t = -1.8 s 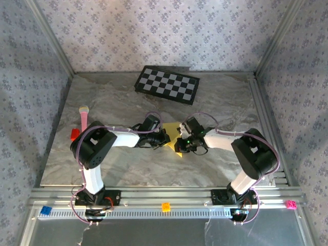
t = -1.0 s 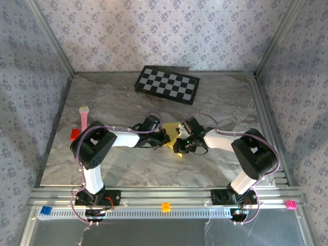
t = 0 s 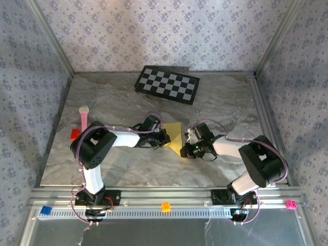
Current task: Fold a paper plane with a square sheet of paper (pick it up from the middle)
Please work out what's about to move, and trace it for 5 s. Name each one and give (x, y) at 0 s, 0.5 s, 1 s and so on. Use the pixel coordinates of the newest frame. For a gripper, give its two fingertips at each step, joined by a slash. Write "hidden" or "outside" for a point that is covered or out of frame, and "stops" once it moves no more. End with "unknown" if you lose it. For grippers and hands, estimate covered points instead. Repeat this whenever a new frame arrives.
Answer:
robot's left gripper: (169, 142)/(170, 142) (169, 142)/(170, 142) (169, 142)/(170, 142) (169, 142)/(170, 142) (175, 142)/(175, 142) (173, 145)/(173, 145) (167, 141)/(167, 141) (166, 140)/(166, 140) (166, 140)/(166, 140) (161, 138)/(161, 138) (162, 137)/(163, 136)
robot's right gripper: (180, 156)/(181, 156) (178, 150)/(178, 150) (175, 151)/(175, 151) (176, 151)/(176, 151) (177, 151)/(177, 151) (177, 151)/(177, 151) (177, 150)/(177, 150) (177, 149)/(178, 149) (174, 146)/(174, 146) stops

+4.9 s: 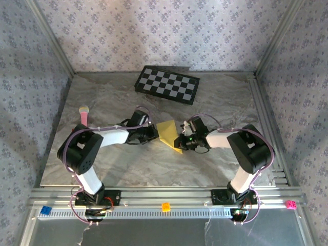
yellow folded paper: (169, 135) (169, 135) (169, 135) (169, 135) (169, 135) (174, 139) stops
robot's left gripper: (158, 137)/(159, 136) (164, 140)/(164, 140) (164, 140)/(164, 140) (164, 140)/(164, 140) (164, 140)/(164, 140) (169, 144)/(169, 144) (167, 144)/(170, 143) (156, 139)/(161, 137) (159, 142)/(164, 139) (162, 142)/(166, 139) (164, 142)/(167, 140)
robot's right gripper: (174, 146)/(174, 147) (174, 146)/(174, 147) (168, 144)/(168, 144) (170, 146)/(170, 146) (180, 151)/(180, 151) (185, 147)/(187, 148) (184, 146)/(188, 147) (181, 144)/(184, 145) stops

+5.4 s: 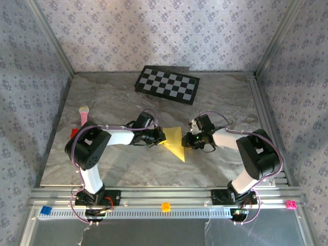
yellow folded paper: (174, 141) (173, 140) (171, 140) (171, 139) (171, 139) (171, 139) (171, 139) (171, 139) (170, 139) (169, 140) (167, 140)
robot's left gripper: (166, 140)/(166, 140) (166, 138)/(166, 138) (164, 139)/(164, 138) (164, 137)/(164, 137) (165, 137)/(165, 137) (164, 137)/(164, 137) (164, 137)/(164, 137) (164, 137)/(164, 137) (165, 137)/(165, 137) (163, 137)/(166, 134) (159, 135)/(164, 130)
robot's right gripper: (182, 144)/(184, 145) (186, 140)/(191, 141) (181, 146)/(187, 143) (177, 150)/(182, 145) (176, 151)/(180, 146) (173, 150)/(178, 144) (174, 150)/(178, 145) (174, 150)/(178, 146) (175, 149)/(177, 146) stops

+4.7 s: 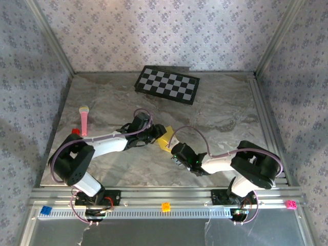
robot's left gripper: (161, 136)/(166, 132) (158, 135)/(163, 130) (156, 136)/(160, 132) (156, 135)/(160, 132) (157, 135)/(159, 133) (157, 136)/(160, 133) (160, 137)/(161, 136) (161, 137)/(162, 136) (162, 138)/(163, 138) (162, 140)/(162, 139) (161, 141)/(161, 140)

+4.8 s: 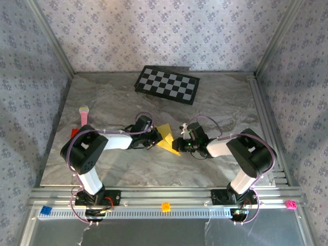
robot's left gripper: (161, 140)/(162, 140) (161, 140)/(162, 140) (167, 137)/(167, 136) stops
robot's right gripper: (172, 145)/(172, 146) (172, 146)/(172, 146) (172, 146)/(173, 146) (173, 146)/(173, 146) (173, 146)/(173, 146) (173, 146)/(173, 146) (172, 146)/(173, 146) (175, 148)/(176, 148) (175, 149)/(176, 149) (176, 151)/(177, 151) (178, 153)/(179, 153)

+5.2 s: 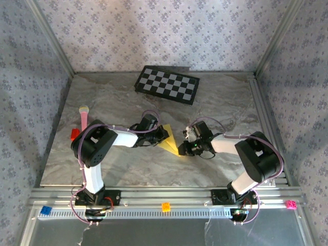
robot's right gripper: (178, 153)/(179, 153) (179, 154)/(180, 154) (178, 151)/(181, 151) (169, 146)/(169, 146) (170, 146)/(170, 146) (172, 149)/(172, 149) (175, 152)/(175, 152) (178, 155)/(178, 155) (181, 156)/(181, 156) (171, 144)/(171, 144) (172, 146)/(172, 146)

